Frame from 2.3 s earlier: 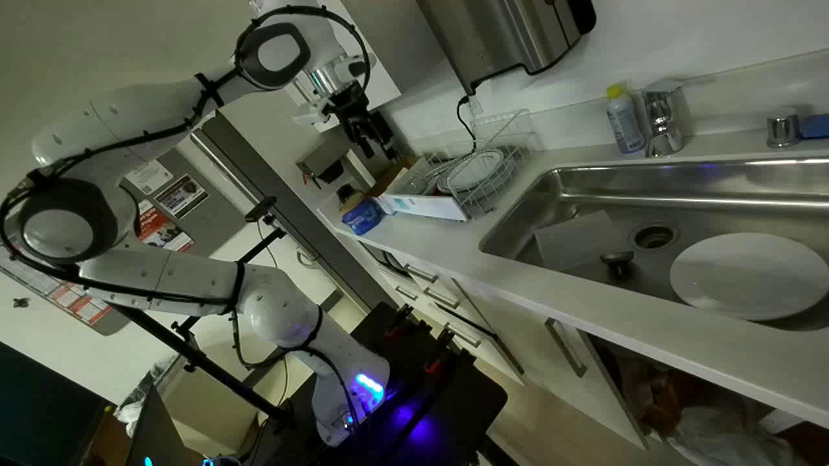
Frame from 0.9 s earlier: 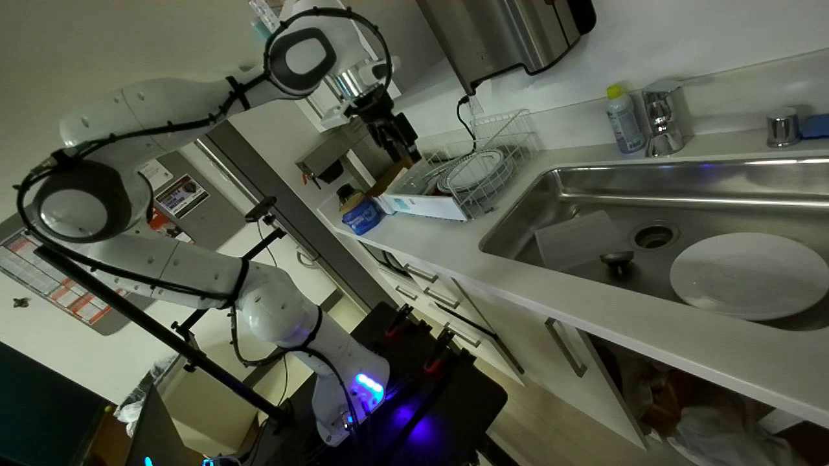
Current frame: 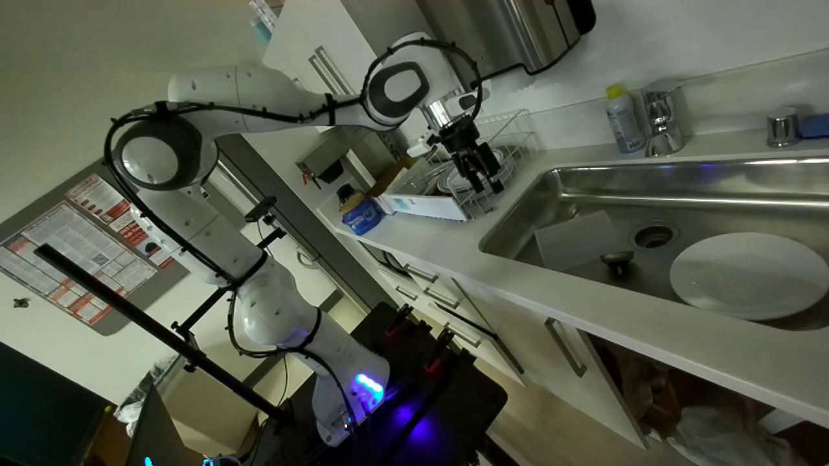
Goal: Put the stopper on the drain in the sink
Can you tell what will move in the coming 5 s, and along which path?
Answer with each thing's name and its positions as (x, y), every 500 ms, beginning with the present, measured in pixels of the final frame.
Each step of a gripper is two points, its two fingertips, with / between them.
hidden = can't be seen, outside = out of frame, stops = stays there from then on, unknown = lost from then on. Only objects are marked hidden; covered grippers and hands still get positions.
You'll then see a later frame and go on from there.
gripper: (500, 190)/(482, 191) (512, 203)/(494, 201) (557, 227)/(543, 221) (591, 241)/(579, 231) (594, 244)/(583, 233) (610, 256)/(602, 243) (622, 260)/(614, 247) (624, 263)/(617, 253) (624, 263)/(621, 259) (624, 259)/(624, 258) (640, 238)/(639, 237)

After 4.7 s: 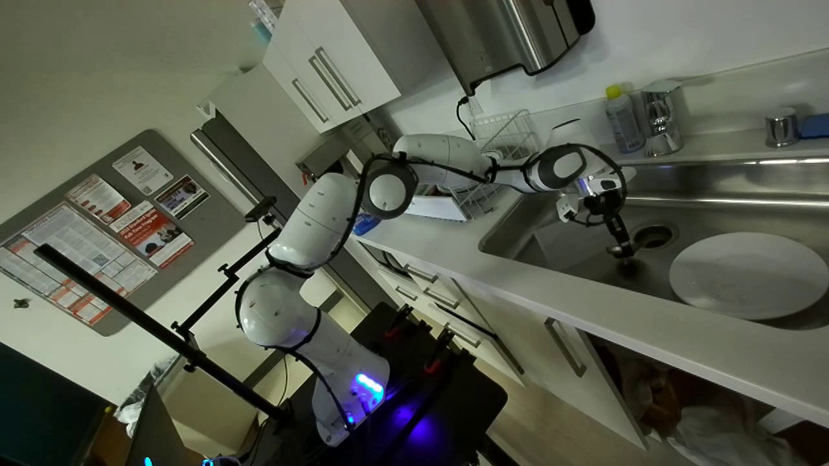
metal sink stopper: (623, 252) (631, 247) (638, 242) (646, 241) (650, 241) (651, 238) (651, 237) (652, 237) stops
gripper: (629, 253)/(628, 252) (647, 231)/(646, 229) (648, 233)/(647, 231) (651, 232)/(651, 230) (649, 235)/(648, 233) (654, 235)/(654, 234) (659, 237)/(658, 235) stops

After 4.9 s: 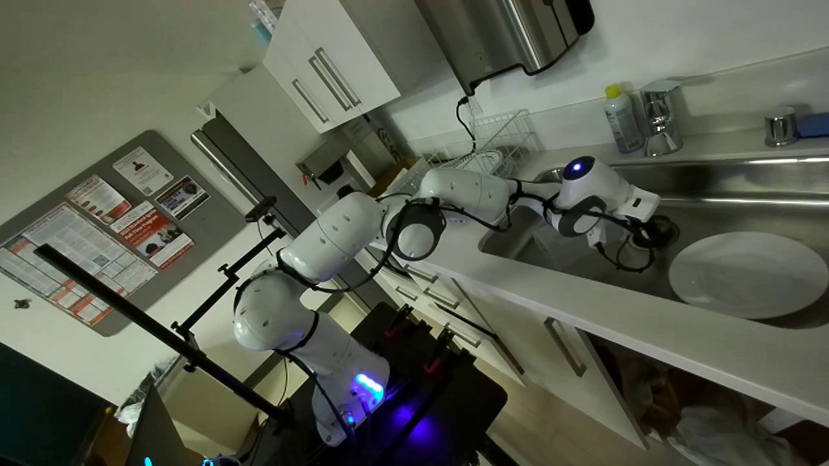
gripper: (661, 237)/(661, 235) (659, 236)/(659, 234) (654, 234)/(654, 232) (654, 241)/(653, 239) (652, 243)/(652, 241) (656, 243)/(655, 241) (658, 244)/(652, 229) (653, 227)/(638, 203) (634, 228)/(617, 206) (610, 236)/(590, 218) (597, 227)/(576, 212)

